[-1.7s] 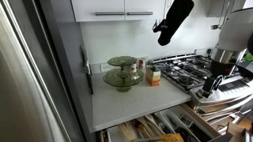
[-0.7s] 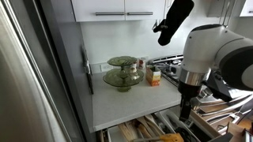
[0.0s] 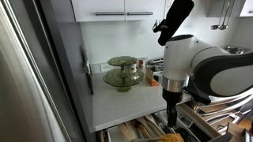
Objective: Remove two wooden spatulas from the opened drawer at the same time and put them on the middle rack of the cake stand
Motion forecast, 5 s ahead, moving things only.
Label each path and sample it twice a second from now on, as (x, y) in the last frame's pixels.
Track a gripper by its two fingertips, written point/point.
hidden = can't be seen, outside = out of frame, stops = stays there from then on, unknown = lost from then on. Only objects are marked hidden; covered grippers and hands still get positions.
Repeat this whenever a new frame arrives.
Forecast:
gripper: (168, 110)/(170, 125) (164, 116)/(170, 133) (159, 129)/outside (155, 133)/outside (154, 135)/outside (154, 136)/outside (153, 136)/outside (155, 139)/outside (155, 139)/outside (155, 137)/outside (160, 130)/(164, 135)

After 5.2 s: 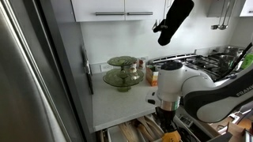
wooden spatula with smiley face: (162, 140) (162, 140) (162, 140) (162, 140) (162, 140) (161, 139) (160, 139) (160, 134) (162, 129) (158, 123) (153, 111)
wooden spatula with pale handle: (161, 140) (161, 140) (161, 140) (161, 140) (161, 140) (160, 140) (159, 140) (160, 135) (161, 131) (157, 124) (153, 112)
gripper: (162, 127)/(166, 132) (159, 131)/(167, 140) (155, 136)/outside (151, 139)/outside (151, 140)/outside outside outside (156, 139)/outside (158, 131)/(161, 134) (158, 130)/(161, 133) (150, 111)/(153, 114)

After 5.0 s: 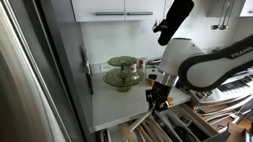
wooden spatula with smiley face: (153, 111) (145, 97) (136, 84) (133, 80) (132, 78) (128, 77) (126, 77) (125, 78) stops
wooden spatula with pale handle: (153, 112) (145, 98) (137, 84) (134, 80) (132, 78) (129, 78) (127, 78) (126, 78) stops
gripper: (150, 111)/(153, 114) (139, 87)/(141, 90) (133, 82)/(135, 84) (132, 80)/(134, 83) (129, 77)/(131, 80) (125, 77)/(126, 79) (124, 76)/(125, 78) (123, 77)/(124, 79) stops

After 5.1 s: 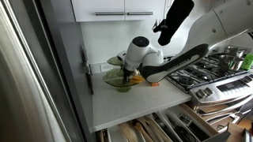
gripper: (124, 77)/(124, 81) (123, 73)/(124, 83) (122, 74)/(123, 85) (120, 77)/(122, 88) (119, 76)/(120, 87) (117, 75)/(118, 87) (116, 76)/(118, 87) (116, 77)/(118, 89) (120, 76)/(121, 88) (124, 78)/(126, 89) (139, 68)/(140, 79)

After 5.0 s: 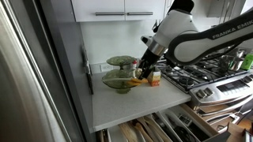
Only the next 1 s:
gripper: (139, 68)/(140, 79) (153, 64)/(151, 73) (164, 66)/(161, 75)

